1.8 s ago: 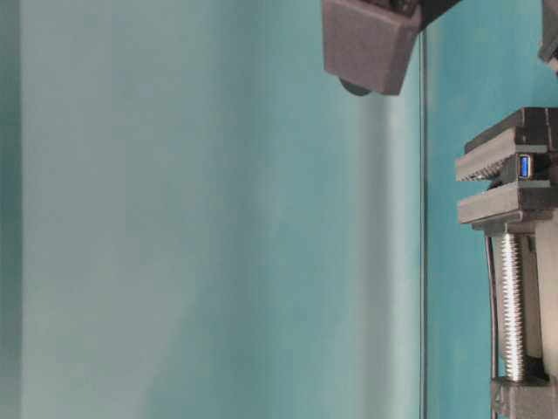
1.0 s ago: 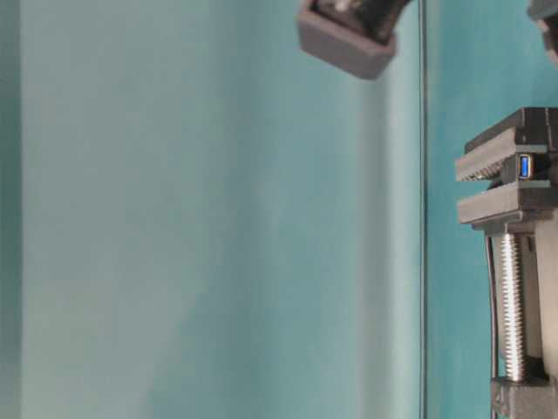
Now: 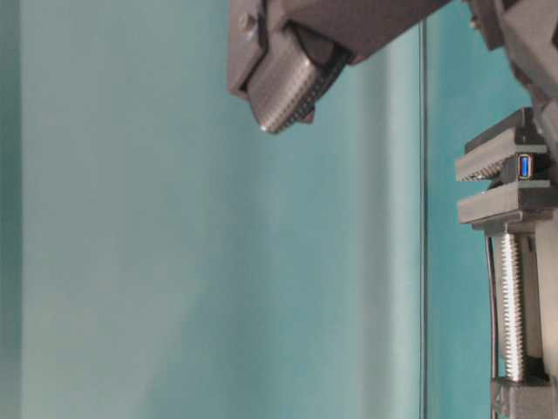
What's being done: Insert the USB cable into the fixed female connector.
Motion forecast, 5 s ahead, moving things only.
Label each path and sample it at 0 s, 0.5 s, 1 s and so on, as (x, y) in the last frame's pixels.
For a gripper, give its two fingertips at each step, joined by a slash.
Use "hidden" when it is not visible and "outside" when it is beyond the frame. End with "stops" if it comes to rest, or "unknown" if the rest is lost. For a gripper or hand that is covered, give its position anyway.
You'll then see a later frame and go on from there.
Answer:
right gripper: outside outside outside outside (548, 182)/(548, 157) (543, 180)/(543, 156) (537, 178)/(537, 154) (541, 180)/(541, 155) (539, 181)/(539, 156) (534, 180)/(534, 156) (530, 180)/(530, 155)

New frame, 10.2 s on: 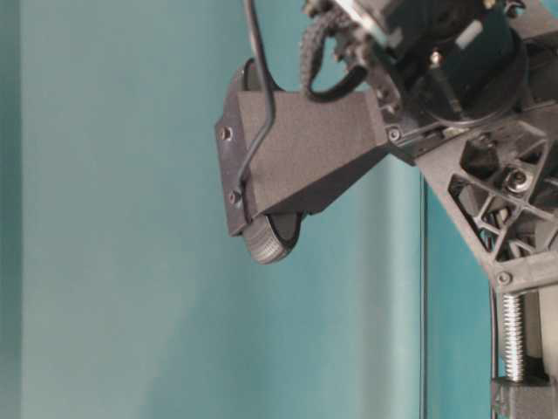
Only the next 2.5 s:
right gripper: (531, 178)/(531, 154) (534, 184)/(532, 146) (544, 191)/(540, 137) (550, 185)/(543, 127) (552, 173)/(536, 127) (553, 166)/(532, 127)

